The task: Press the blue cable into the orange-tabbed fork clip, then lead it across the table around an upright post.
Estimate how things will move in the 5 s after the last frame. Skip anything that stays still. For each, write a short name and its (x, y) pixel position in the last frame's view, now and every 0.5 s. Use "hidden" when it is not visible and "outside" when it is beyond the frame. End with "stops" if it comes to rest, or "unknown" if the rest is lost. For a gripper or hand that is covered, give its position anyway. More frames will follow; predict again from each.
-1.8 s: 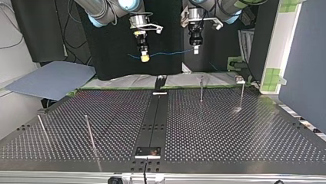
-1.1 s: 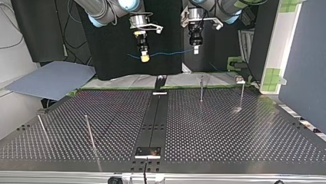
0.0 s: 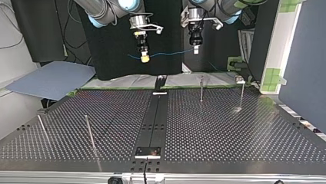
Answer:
blue cable: (161, 53) (160, 46) (163, 48) (165, 51) (167, 53) (171, 57) (175, 62) (176, 65) (176, 68) stops
robot's left gripper: (196, 53) (196, 48) (196, 49) (195, 53) (203, 50) (206, 63) (213, 74) (213, 67) (210, 67) (210, 63) (208, 55)
robot's right gripper: (146, 59) (142, 48) (142, 46) (145, 52) (152, 56) (155, 58) (155, 60) (155, 61) (157, 70) (152, 72) (154, 73)

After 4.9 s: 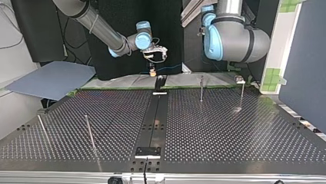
blue cable: (175, 67) (176, 71) (176, 72) (177, 74) (178, 75) (178, 75) (178, 75) (179, 75) (178, 77) (177, 78) (176, 80)
robot's left gripper: (209, 55) (205, 57) (207, 58) (206, 67) (210, 71) (211, 71) (214, 77) (213, 82) (215, 84) (212, 87) (216, 87)
robot's right gripper: (154, 73) (155, 73) (155, 71) (159, 69) (161, 69) (159, 70) (158, 70) (157, 74) (156, 76) (153, 81) (147, 86)

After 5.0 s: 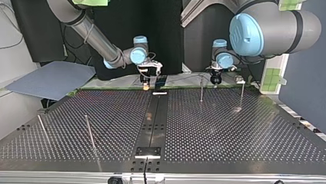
blue cable: (176, 80) (174, 82) (171, 85) (171, 86) (171, 86) stops
robot's left gripper: (216, 87) (217, 90) (219, 92) (219, 92) (218, 91) (217, 85) (212, 81) (208, 73) (207, 73) (207, 73) (205, 71)
robot's right gripper: (147, 86) (141, 89) (136, 91) (130, 90) (137, 90) (139, 89) stops

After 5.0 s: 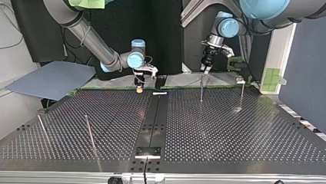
robot's left gripper: (205, 71) (204, 71) (204, 71) (205, 70) (206, 68) (198, 71) (190, 75) (187, 76) (192, 81) (195, 84) (193, 85)

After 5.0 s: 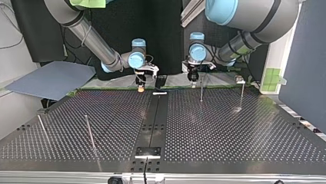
blue cable: (168, 89) (166, 90) (165, 90) (164, 91) (163, 91) (158, 93) (155, 96) (153, 104) (148, 115) (135, 127) (108, 134)
robot's left gripper: (193, 85) (191, 89) (194, 90) (197, 89) (194, 88) (183, 89) (186, 92) (185, 100) (189, 113) (191, 128) (176, 135)
robot's right gripper: (142, 88) (142, 88) (142, 88) (142, 88) (142, 89) (140, 95) (136, 98) (134, 106) (127, 118) (109, 131) (76, 136)

